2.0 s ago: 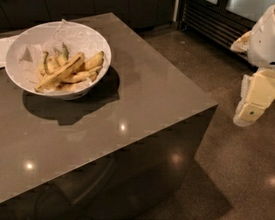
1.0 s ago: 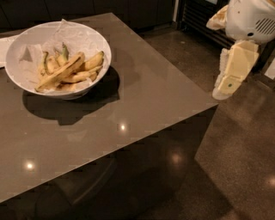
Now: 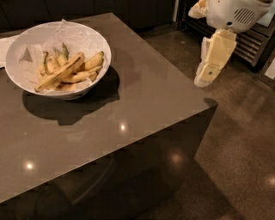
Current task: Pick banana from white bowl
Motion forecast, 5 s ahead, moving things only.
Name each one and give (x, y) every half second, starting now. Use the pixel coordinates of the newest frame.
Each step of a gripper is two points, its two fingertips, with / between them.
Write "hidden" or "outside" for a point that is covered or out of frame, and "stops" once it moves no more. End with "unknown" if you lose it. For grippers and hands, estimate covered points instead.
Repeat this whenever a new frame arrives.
robot gripper: (199, 83)/(190, 14) (179, 73)/(165, 8) (173, 70)/(158, 6) (162, 65)/(148, 2) (148, 56)/(135, 0) (144, 54)/(129, 0) (135, 52)/(119, 0) (120, 48)/(97, 1) (107, 44)/(85, 7) (98, 43)/(78, 14) (89, 45)/(70, 21)

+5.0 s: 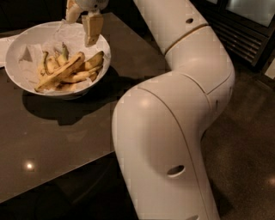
robot gripper: (89, 45)/(70, 21) (86, 48)/(68, 27) (87, 53)/(70, 33) (88, 58)/(72, 39) (88, 62)/(72, 43) (88, 64)/(72, 45) (88, 65)/(71, 47) (89, 66)/(71, 49) (89, 67)/(72, 51) (90, 68)/(74, 53) (89, 67)/(76, 55)

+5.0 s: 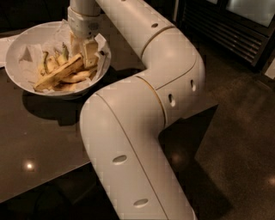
yellow banana with brown streaks: (60, 73) (62, 72) (63, 71) (64, 67) (65, 65) (63, 57) (63, 46) (62, 44) (65, 38) (70, 29) (75, 21)
robot gripper: (89, 67)/(76, 55) (91, 65)/(80, 56) (91, 64)/(81, 55) (90, 59)/(81, 50) (90, 57)/(81, 48) (87, 44)/(78, 35) (85, 32)/(77, 22) (84, 30)/(76, 20) (84, 23)/(75, 15) (84, 14)/(75, 7) (84, 4)/(75, 0)

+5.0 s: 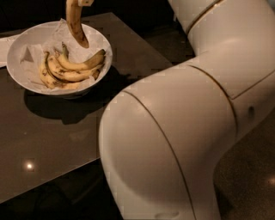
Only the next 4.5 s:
yellow banana with brown streaks: (75, 21) (83, 17) (83, 15) (83, 7) (87, 5) (90, 7) (94, 11) (99, 13) (107, 20) (115, 27)
robot gripper: (84, 4)/(75, 0) (90, 3)/(81, 0) (88, 3)/(79, 0) (86, 0)/(76, 0) (87, 0)/(78, 0) (90, 0)/(81, 0) (92, 0)/(83, 0) (97, 2)/(88, 0) (105, 7)/(96, 2) (113, 12)/(105, 3)

